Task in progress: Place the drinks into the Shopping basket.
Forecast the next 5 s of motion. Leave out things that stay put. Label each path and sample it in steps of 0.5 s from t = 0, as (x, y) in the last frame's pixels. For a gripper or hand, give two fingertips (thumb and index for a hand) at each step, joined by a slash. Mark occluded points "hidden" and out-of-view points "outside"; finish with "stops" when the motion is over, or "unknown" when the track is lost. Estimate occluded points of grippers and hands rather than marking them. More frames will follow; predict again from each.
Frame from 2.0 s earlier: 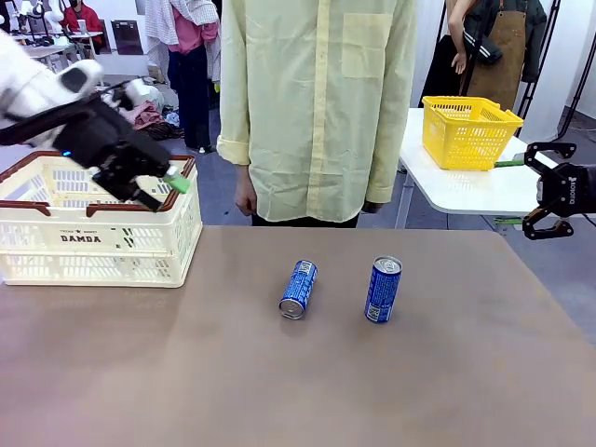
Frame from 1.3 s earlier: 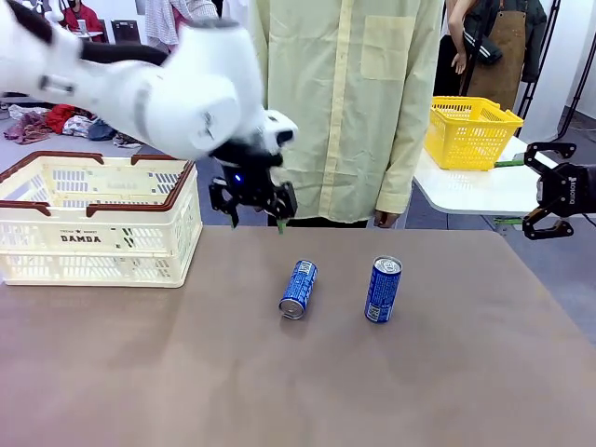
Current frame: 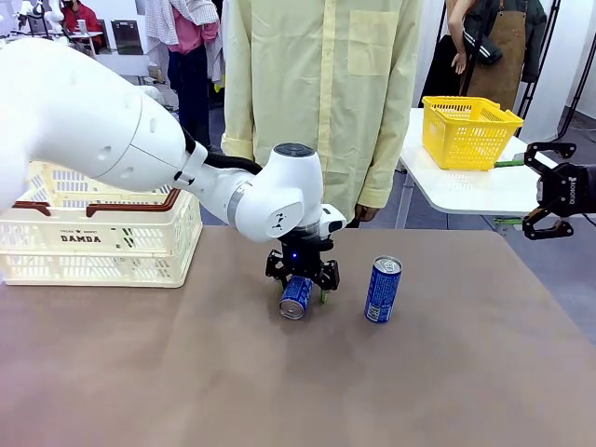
blue drink can: (298, 290) (299, 290) (298, 282) (292, 258) (285, 234) (257, 203) (230, 173) (187, 151) (82, 160) (43, 167) (47, 171)
hand on the left: (258, 210)/(251, 213) (254, 211)/(248, 215) (252, 212)/(245, 216) (251, 214)/(244, 217) (250, 215)/(243, 218) (249, 216)/(242, 219) stops
hand on the right: (357, 219)/(362, 222) (354, 219)/(359, 222) (352, 219)/(358, 222) (350, 220)/(356, 223) (348, 222)/(354, 224) stops
robot's left gripper: (323, 299)/(287, 290) (322, 299)/(286, 290) (318, 299)/(297, 294) (319, 300)/(305, 296) (305, 247)/(290, 243) (293, 238)/(277, 233) (306, 236)/(290, 232) (210, 143)/(194, 146) (99, 154)/(83, 157) (70, 173)/(54, 177) (69, 185)/(53, 188)

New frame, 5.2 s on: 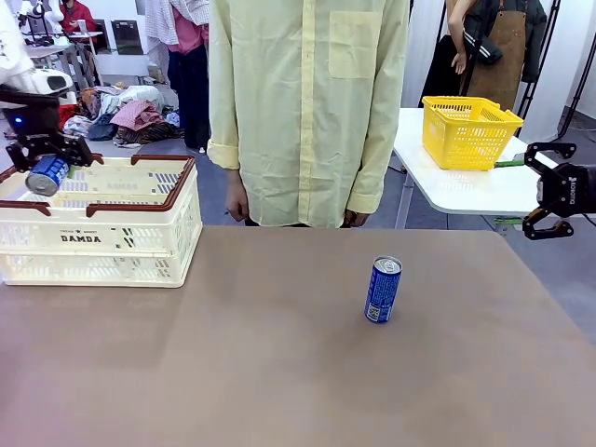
blue drink can: (48, 173) (61, 186) (65, 206) (69, 213) (82, 250) (89, 252) (95, 255) stops
robot's left gripper: (73, 184)/(57, 185) (83, 193)/(69, 193) (85, 216)/(71, 216) (88, 225)/(74, 225) (93, 219)/(64, 219) (94, 215)/(58, 216) (89, 178)/(56, 182) (77, 103)/(65, 128) outside outside outside

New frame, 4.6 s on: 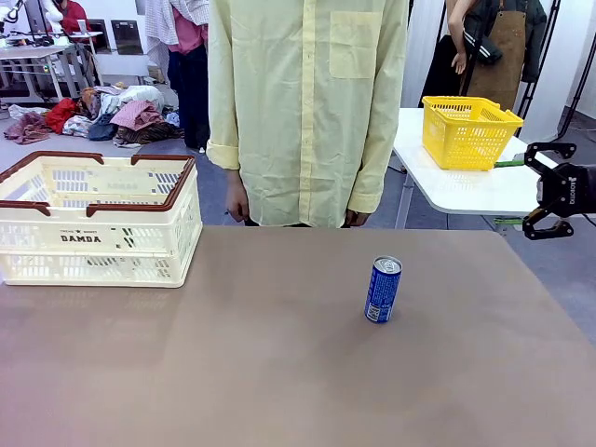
robot's right gripper: (495, 219)/(495, 167) (495, 219)/(495, 167) (495, 219)/(495, 167) (495, 219)/(495, 167) (479, 221)/(471, 169) (422, 252)/(385, 216) (423, 267)/(378, 247) (422, 262)/(377, 245) (410, 274)/(365, 265) (408, 279)/(363, 275) (406, 280)/(369, 277)

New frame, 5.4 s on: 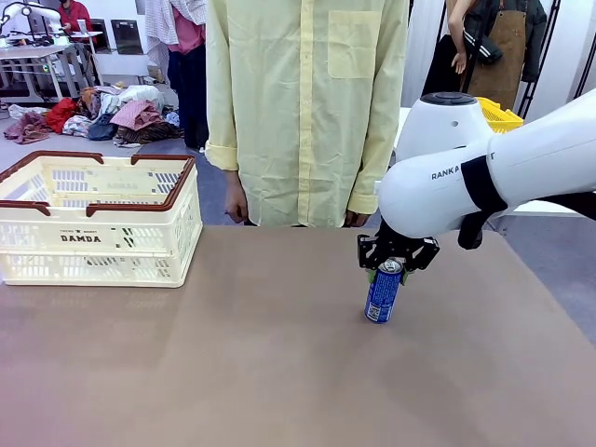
blue drink can: (384, 290) (392, 275) (416, 237) (400, 239) (331, 227) (243, 246) (225, 276) stops
robot's right gripper: (401, 281)/(373, 279) (407, 270)/(379, 267) (435, 226)/(404, 222) (432, 238)/(402, 235) (342, 202)/(313, 201) (249, 233)/(223, 243) (238, 264)/(214, 275) (238, 265)/(211, 277) (250, 246)/(210, 261) (286, 189)/(243, 178) (423, 204)/(391, 158)

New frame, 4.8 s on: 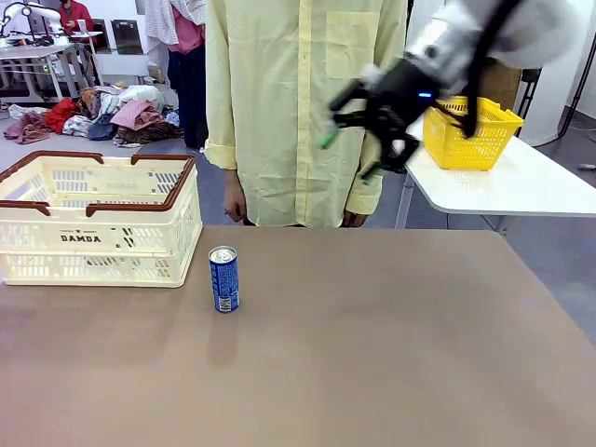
robot's left gripper: outside outside outside outside (79, 146)/(68, 183) (201, 224)/(157, 225) (196, 221)/(151, 222) (212, 223)/(164, 228) (243, 245)/(193, 255) (243, 251)/(197, 253) (249, 261)/(206, 260)
robot's right gripper: (365, 184)/(327, 149) (498, 233)/(482, 177) (520, 260)/(515, 203) (520, 252)/(514, 194) stops

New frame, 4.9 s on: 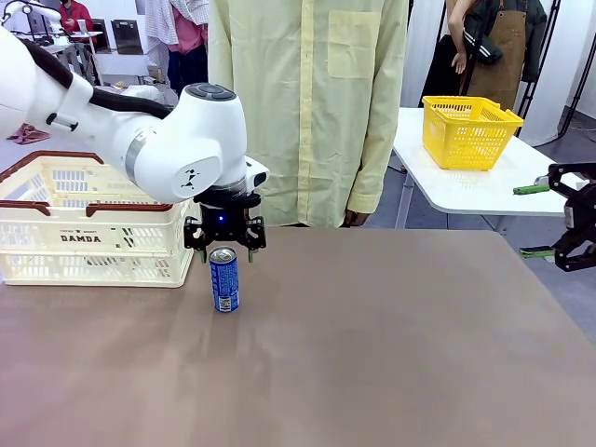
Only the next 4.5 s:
blue drink can: (224, 279) (224, 279) (224, 279) (224, 279) (224, 279) (216, 261) (206, 237) (197, 214) (128, 134) (59, 120)
robot's left gripper: (249, 259)/(206, 258) (250, 267)/(206, 265) (245, 272)/(202, 270) (238, 275)/(212, 273) (239, 275)/(212, 273) (241, 265)/(214, 264) (221, 202)/(190, 201) (209, 207)/(179, 205) (178, 152)/(148, 155) (83, 109)/(55, 113)

